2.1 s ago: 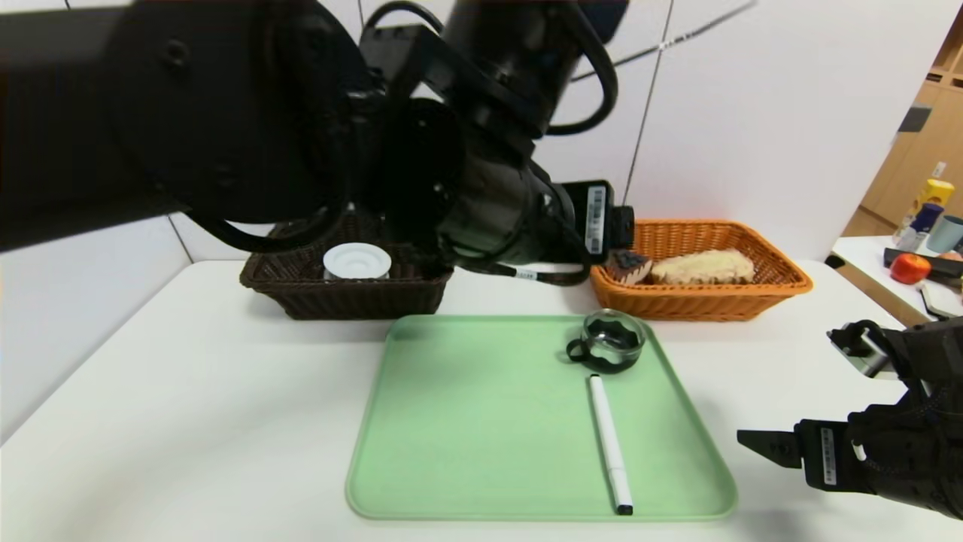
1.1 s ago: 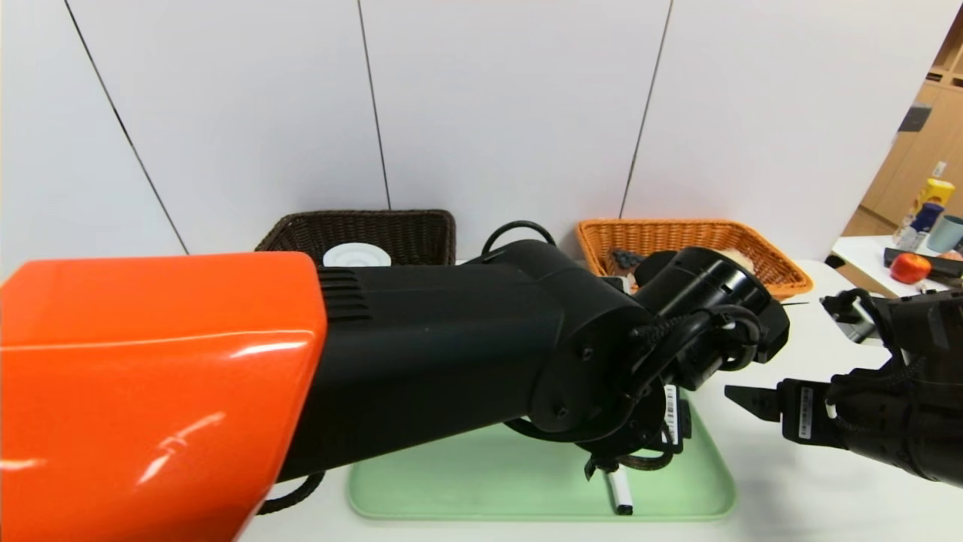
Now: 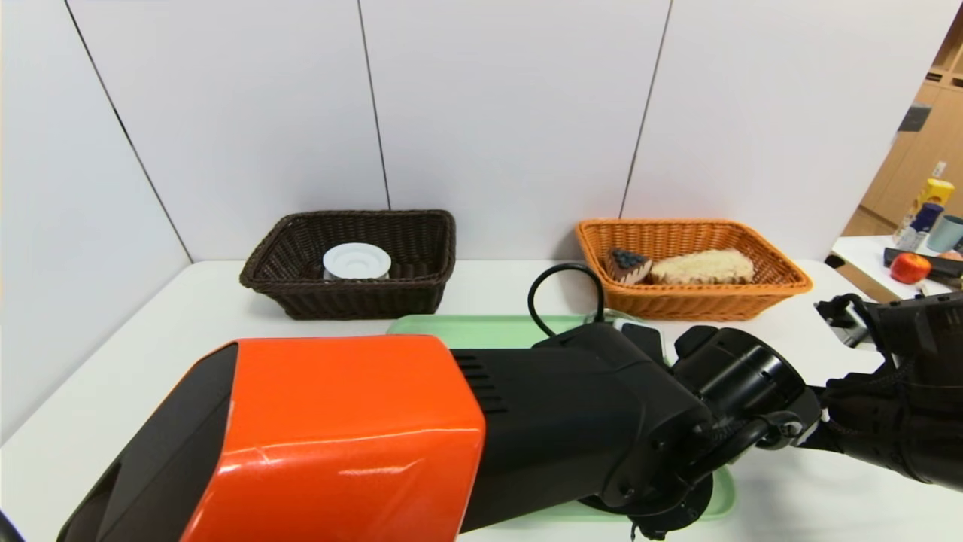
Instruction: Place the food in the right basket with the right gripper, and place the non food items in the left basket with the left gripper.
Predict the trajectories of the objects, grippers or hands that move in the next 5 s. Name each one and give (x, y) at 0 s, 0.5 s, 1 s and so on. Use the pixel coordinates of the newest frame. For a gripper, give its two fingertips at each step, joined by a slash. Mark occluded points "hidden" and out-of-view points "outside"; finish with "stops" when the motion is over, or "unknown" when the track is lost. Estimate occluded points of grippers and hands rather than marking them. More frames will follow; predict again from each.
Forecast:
white marker pen: hidden hidden hidden hidden (599, 385) (485, 227) (396, 135) (372, 167) (359, 203) (345, 229) (363, 251)
robot's left gripper: (566, 420)/(656, 448) (580, 429)/(645, 450) (607, 441)/(615, 443) (601, 426)/(608, 428) (622, 407)/(631, 407) (487, 187)/(493, 182) (386, 139)/(389, 132) (370, 149)/(373, 144) (351, 209)/(355, 205) (343, 225)/(347, 221) (344, 237)/(352, 230)
robot's right gripper: (738, 402)/(825, 411) (741, 411)/(827, 419) (744, 416)/(832, 425) (747, 425)/(835, 433) (748, 430)/(836, 438) (744, 429)/(831, 436) (741, 431)/(828, 438) stops

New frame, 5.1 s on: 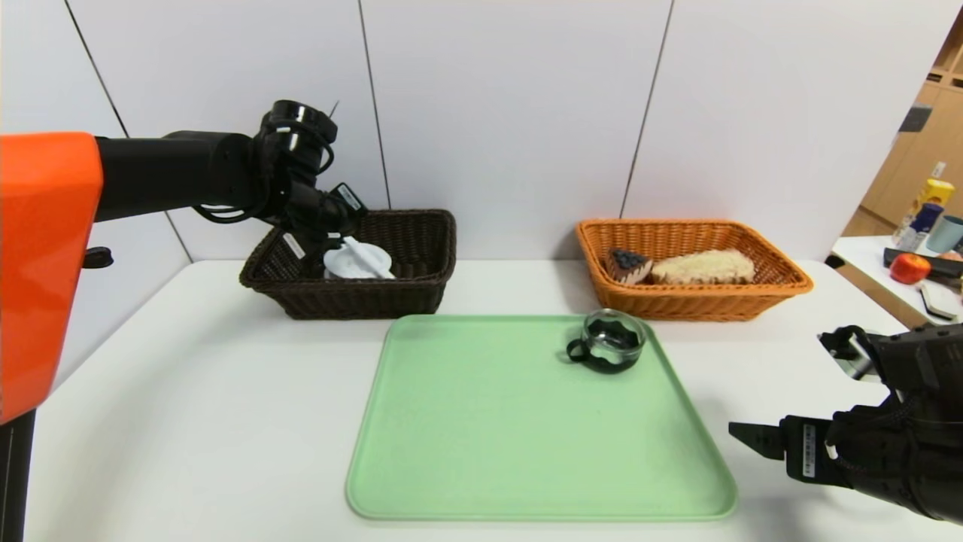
white marker pen: (369, 259) (382, 258) (395, 258) hidden hidden hidden hidden hidden (400, 257) stops
robot's left gripper: (340, 242)/(357, 228) (326, 220)/(364, 189) (438, 210)/(506, 180) (528, 246)/(609, 241) (562, 251)/(642, 275) (562, 245)/(646, 254) (546, 280)/(622, 293) (546, 293)/(617, 314) (553, 299)/(623, 325) (554, 306)/(621, 334) (553, 312)/(619, 341)
robot's right gripper: (746, 435)/(833, 445) (746, 439)/(834, 448) (748, 438)/(836, 447) (753, 430)/(841, 440) (754, 429)/(842, 438) (753, 433)/(842, 443) (752, 437)/(840, 447) (751, 443)/(839, 452) (751, 446)/(840, 457) (753, 452)/(842, 464) (755, 455)/(844, 466)

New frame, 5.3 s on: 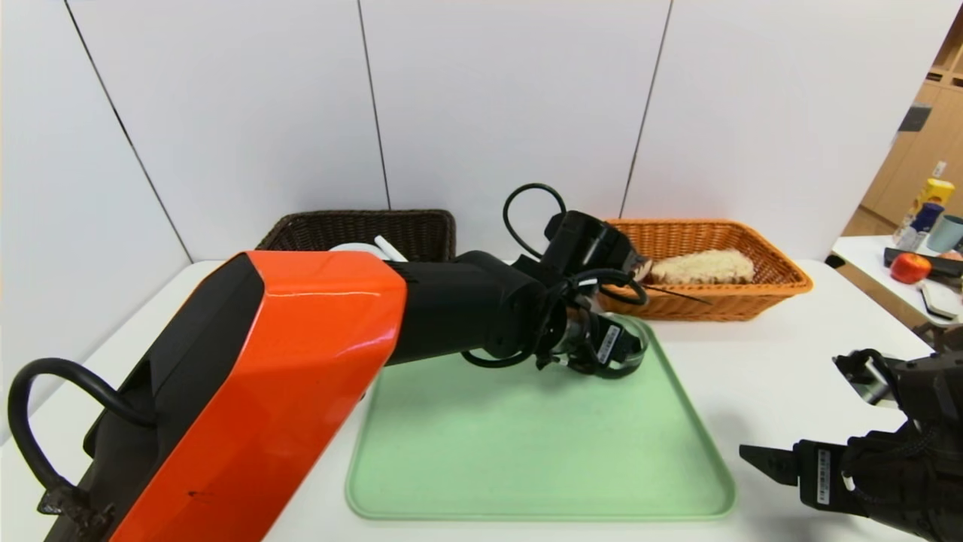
glass cup with black handle: (612, 346) (615, 353) (618, 360) (618, 361) (618, 361) (618, 364) (618, 364) (616, 357) (617, 354) (641, 314) (587, 218)
robot's left gripper: (553, 314)/(619, 344) (551, 318)/(617, 349) (549, 325)/(616, 360) (557, 318)/(625, 351) (558, 325)/(626, 360) (561, 327)/(628, 361) (572, 334)/(614, 355) (589, 342)/(592, 343) (592, 334)/(595, 336) (614, 310)/(617, 310) (547, 206)/(551, 205)

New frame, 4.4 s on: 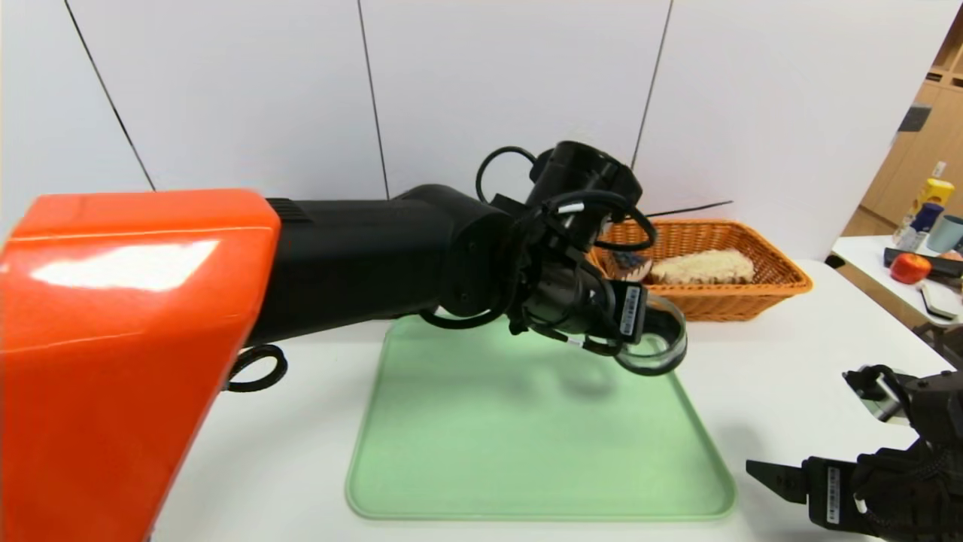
glass cup with black handle: (647, 334) (615, 231) (436, 182) (373, 202) (374, 241) (396, 269) stops
robot's left gripper: (611, 318)/(615, 318) (578, 232)/(581, 231) (394, 161)/(396, 160) (327, 206)/(330, 205) (339, 237)/(341, 236) (324, 245)/(353, 234) (288, 184)/(345, 163) (102, 237)/(207, 230) outside outside outside
robot's right gripper: (764, 476)/(855, 488) (767, 473)/(857, 484) (765, 469)/(856, 481) (765, 470)/(855, 482) (765, 470)/(855, 483) (766, 472)/(856, 484) (772, 462)/(863, 473) (810, 401)/(908, 392) (947, 353)/outside outside outside

